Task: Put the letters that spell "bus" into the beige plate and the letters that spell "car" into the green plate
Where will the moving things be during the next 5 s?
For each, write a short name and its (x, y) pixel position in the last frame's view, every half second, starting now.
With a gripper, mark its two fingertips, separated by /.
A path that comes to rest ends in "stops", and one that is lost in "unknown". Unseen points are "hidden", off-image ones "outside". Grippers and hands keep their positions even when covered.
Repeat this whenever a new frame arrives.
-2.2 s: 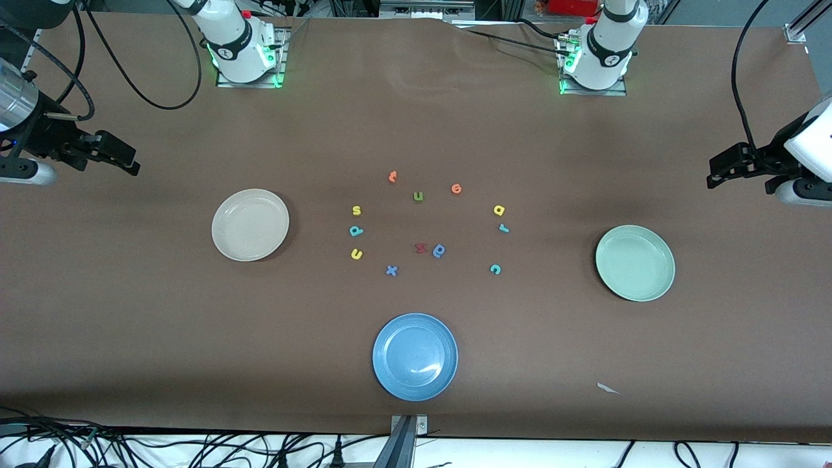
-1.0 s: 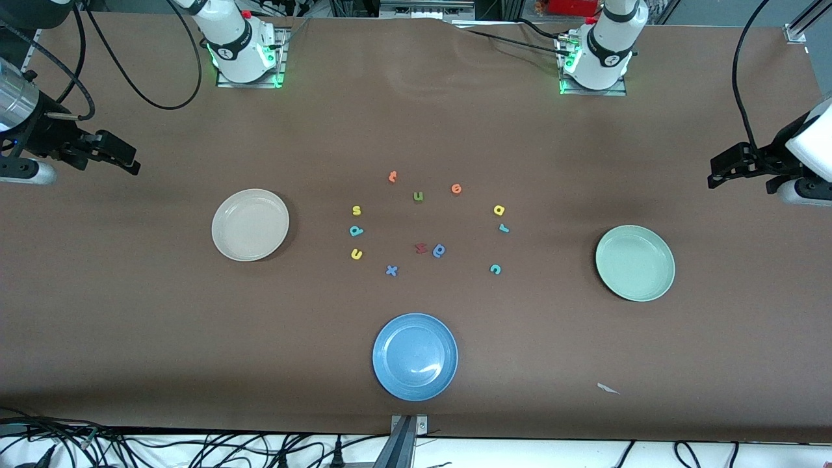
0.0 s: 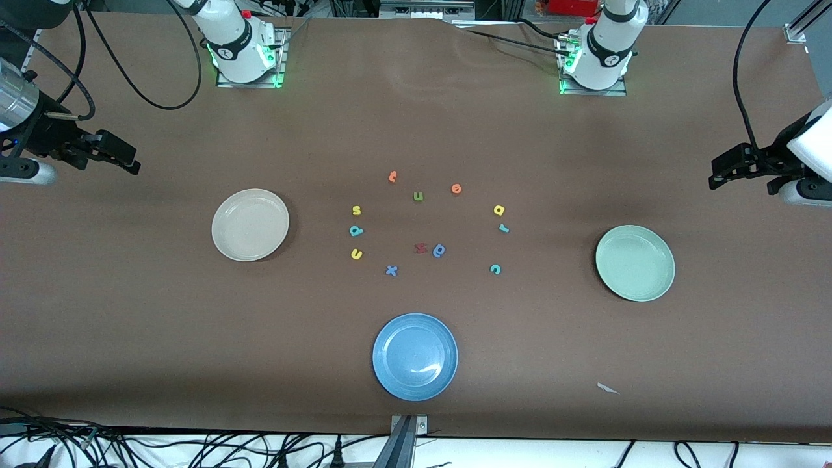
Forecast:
robot's left gripper: (712, 183)/(766, 188) (712, 183)/(766, 188) (712, 183)/(766, 188) (712, 183)/(766, 188) (712, 183)/(766, 188) (710, 185)/(763, 190) (684, 204)/(734, 210) (605, 240)/(649, 246) (541, 236)/(580, 240) (508, 220)/(543, 224) (487, 212)/(519, 215)
robot's right gripper: (88, 165)/(136, 169) (88, 165)/(136, 169) (88, 164)/(136, 169) (90, 164)/(137, 168) (152, 183)/(198, 184) (282, 225)/(320, 223) (331, 238)/(357, 238) (340, 233)/(365, 234) (345, 233)/(363, 234) (351, 233)/(364, 234) (330, 236)/(343, 238)

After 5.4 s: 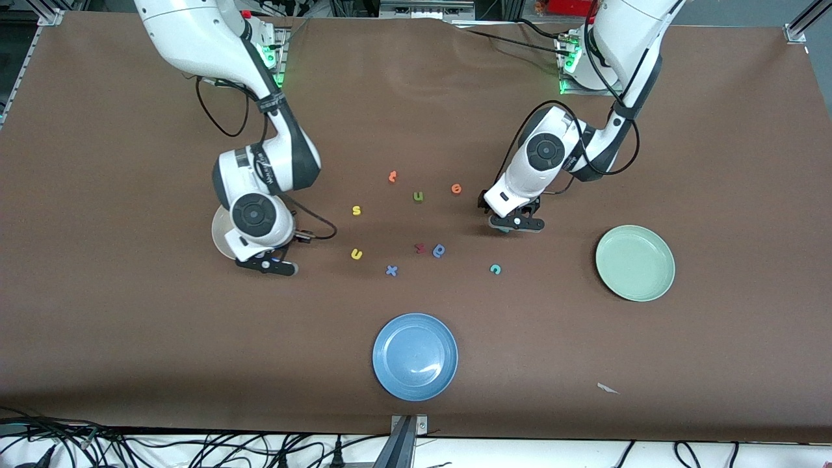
robot's left gripper: (486, 210)/(516, 213) (486, 207)/(511, 210) (490, 210)/(508, 212) (494, 209)/(507, 211) (499, 210)/(510, 211) (561, 235)/(573, 237) (624, 252)/(636, 254) (605, 257)/(638, 264) (532, 248)/(567, 252) (490, 231)/(522, 234) (494, 228)/(516, 230)
robot's right gripper: (278, 234)/(292, 237) (253, 223)/(273, 228) (297, 214)/(330, 226) (343, 212)/(365, 220) (346, 210)/(367, 217) (355, 211)/(363, 214) (350, 210)/(357, 213) (274, 215)/(283, 217) (239, 211)/(247, 213) (242, 214)/(270, 219) (287, 234)/(321, 236)

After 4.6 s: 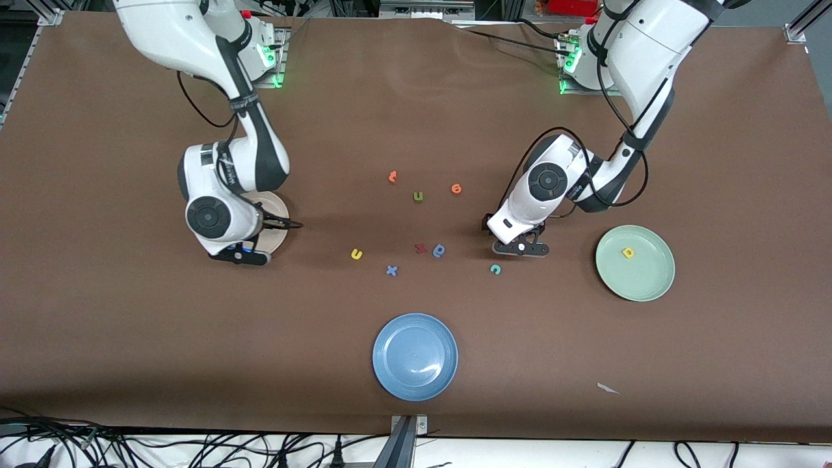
yellow letter u: (356, 254) (356, 254) (356, 254) (356, 254) (356, 254) hidden hidden hidden hidden hidden (248, 235)
robot's left gripper: (491, 231)/(522, 233) (493, 228)/(515, 229) (496, 228)/(511, 229) (499, 229)/(508, 229) (501, 231)/(510, 231) (569, 258)/(579, 260) (636, 267)/(647, 270) (605, 269)/(639, 276) (518, 268)/(553, 272) (481, 267)/(516, 273) (479, 270)/(510, 275)
robot's right gripper: (247, 218)/(280, 222) (296, 237)/(330, 240) (335, 246)/(361, 252) (348, 250)/(369, 254) (353, 255)/(368, 258) (355, 256)/(364, 258) (316, 254)/(326, 255) (250, 241)/(260, 242) (235, 234)/(254, 236) (208, 227)/(247, 229) (171, 215)/(215, 217)

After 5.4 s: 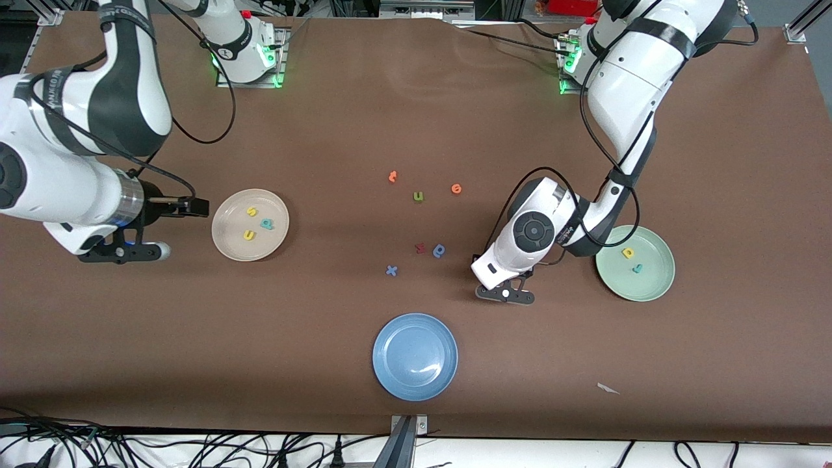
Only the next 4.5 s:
robot's left gripper: (481, 271)/(508, 275) (482, 269)/(507, 273) (486, 269)/(503, 271) (491, 269)/(501, 271) (507, 272)/(517, 274) (594, 282)/(604, 285) (631, 264)/(649, 270) (630, 270)/(668, 282) (653, 270)/(696, 276) (706, 217)/(758, 223)
robot's right gripper: (158, 211)/(203, 211) (126, 201)/(171, 201) (74, 159)/(124, 159) (81, 166)/(131, 166) (78, 170)/(127, 174) (78, 173)/(127, 176) stops

